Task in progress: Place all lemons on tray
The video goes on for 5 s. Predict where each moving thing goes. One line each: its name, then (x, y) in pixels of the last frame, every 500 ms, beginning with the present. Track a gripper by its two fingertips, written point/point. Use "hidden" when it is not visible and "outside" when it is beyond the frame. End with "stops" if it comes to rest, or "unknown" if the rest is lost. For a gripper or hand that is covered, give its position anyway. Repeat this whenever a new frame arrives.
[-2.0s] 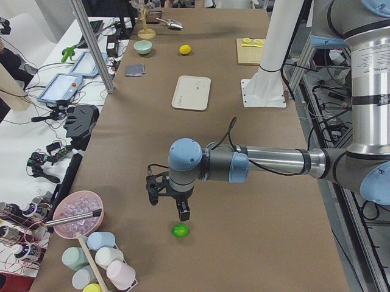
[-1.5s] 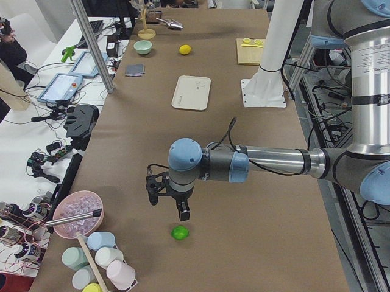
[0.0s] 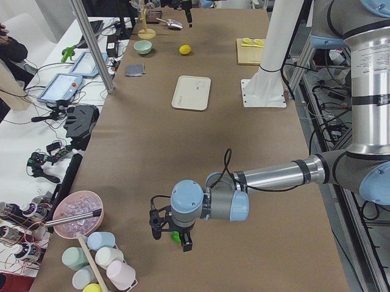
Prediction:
yellow lemon: (185, 50) (185, 50) (185, 50) (185, 50) (185, 50) (185, 50) (185, 50) (185, 51) (184, 56) (183, 60) (184, 66)
green lemon: (180, 235) (180, 235) (180, 234) (180, 234) (180, 234) (180, 234) (180, 234) (178, 230) (170, 211) (161, 192) (154, 170)
robot's left gripper: (184, 244)/(179, 220) (187, 256)/(183, 232) (181, 250)/(178, 228) (180, 250)/(177, 228) (180, 250)/(177, 228) (181, 249)/(178, 228) (183, 248)/(181, 227) (185, 248)/(183, 228) (181, 238)/(180, 227) (173, 215)/(172, 204) (156, 175)/(156, 165)
robot's right gripper: (191, 27)/(190, 23) (185, 40)/(182, 35) (184, 47)/(181, 41) (185, 49)/(182, 44) (184, 51)/(181, 46) (185, 52)/(182, 48) (187, 53)/(185, 49) (188, 53)/(186, 50) (185, 53)/(182, 50) (183, 59)/(180, 56) (187, 71)/(185, 68)

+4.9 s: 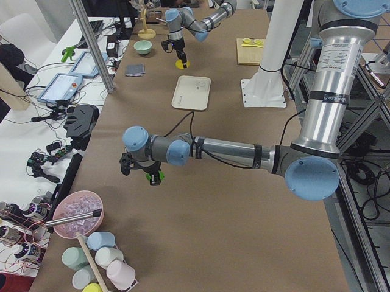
yellow lemon: (182, 64) (189, 73) (190, 76) (191, 78) (191, 79) (191, 79) (191, 79) (191, 79) (191, 79) hidden hidden
green lemon: (155, 176) (151, 145) hidden hidden hidden hidden hidden hidden (195, 85) hidden hidden
robot's left gripper: (160, 183)/(160, 173) (156, 149)/(154, 141) (168, 125)/(167, 117) (169, 119)/(170, 111) (176, 101)/(178, 93) (187, 97)/(188, 90) (192, 100)/(193, 93) (192, 102)/(194, 89) (178, 102)/(179, 88) (164, 109)/(165, 95) (156, 120)/(160, 106)
robot's right gripper: (186, 68)/(183, 65) (193, 78)/(190, 75) (195, 81)/(191, 78) (188, 75)/(183, 71) (179, 62)/(176, 58) (182, 51)/(178, 49) (187, 39)/(182, 37) (185, 27)/(183, 23) (186, 17)/(187, 12) (189, 10)/(190, 5) (190, 10)/(191, 5)

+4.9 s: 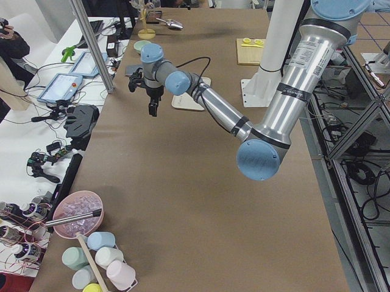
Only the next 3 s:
robot's left gripper: (155, 117)/(159, 103) (162, 145)/(165, 130) (179, 192)/(177, 174) (189, 216)/(186, 195) stops

